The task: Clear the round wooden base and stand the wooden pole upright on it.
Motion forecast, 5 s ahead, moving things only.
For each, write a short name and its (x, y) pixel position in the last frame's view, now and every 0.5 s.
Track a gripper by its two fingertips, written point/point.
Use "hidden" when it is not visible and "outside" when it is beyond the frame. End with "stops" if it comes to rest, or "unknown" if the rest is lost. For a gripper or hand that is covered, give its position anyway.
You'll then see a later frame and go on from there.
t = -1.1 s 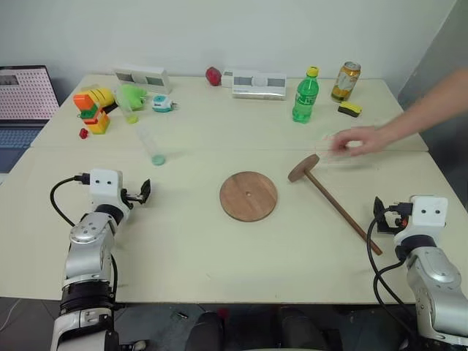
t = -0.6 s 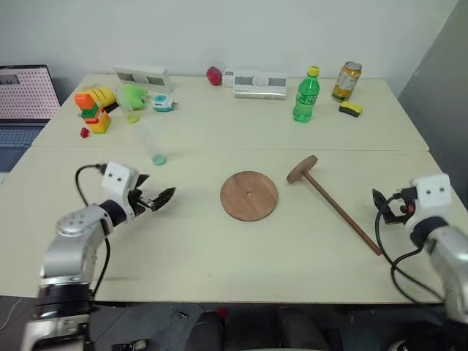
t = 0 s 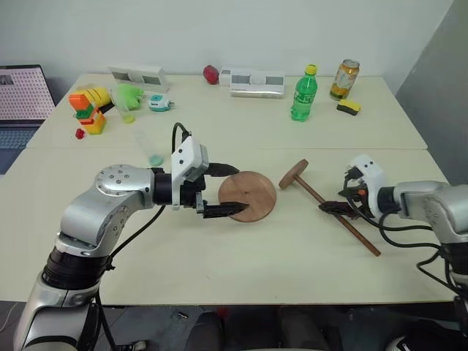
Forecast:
wooden pole with round top: (326, 203) (322, 206) (300, 169) (279, 138) (268, 131) (259, 125) (259, 127) (257, 128) (249, 125) (238, 117) (229, 119)
left gripper: (239, 171)/(249, 205) (237, 181)/(246, 216) (220, 188)/(232, 220) (205, 196)/(221, 224) (196, 201)/(216, 227) (189, 205)/(213, 228) (188, 202)/(213, 226) (188, 202)/(213, 225) (189, 200)/(213, 224) stops
right gripper: (319, 207)/(339, 192) (297, 200)/(309, 191) (283, 160)/(290, 155) (268, 127)/(275, 124) (260, 118)/(269, 117) (254, 111)/(264, 112) (255, 113)/(264, 114) (253, 113)/(263, 114) (244, 110)/(254, 111) (230, 105)/(242, 104) (219, 109)/(231, 106)

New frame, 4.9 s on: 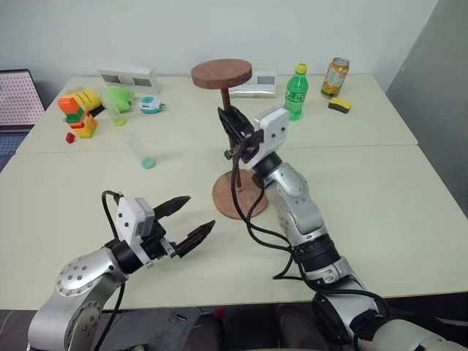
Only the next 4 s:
wooden pole with round top: (228, 118) (230, 122) (232, 124) (232, 124) (229, 126) (229, 131) (231, 136) (234, 138) (241, 135)
left gripper: (191, 197)/(215, 220) (189, 199)/(213, 223) (189, 200)/(213, 223) (189, 200)/(213, 223) (189, 201)/(213, 224) (187, 201)/(212, 224) (186, 199)/(211, 223) (185, 192)/(209, 216) (179, 181)/(199, 205)
right gripper: (218, 108)/(230, 105) (221, 113)/(232, 111) (222, 116)/(234, 114) (223, 116)/(235, 114) (220, 119)/(232, 116) (220, 127)/(232, 124) (221, 143)/(233, 139) (224, 175)/(236, 165) (246, 205)/(264, 181)

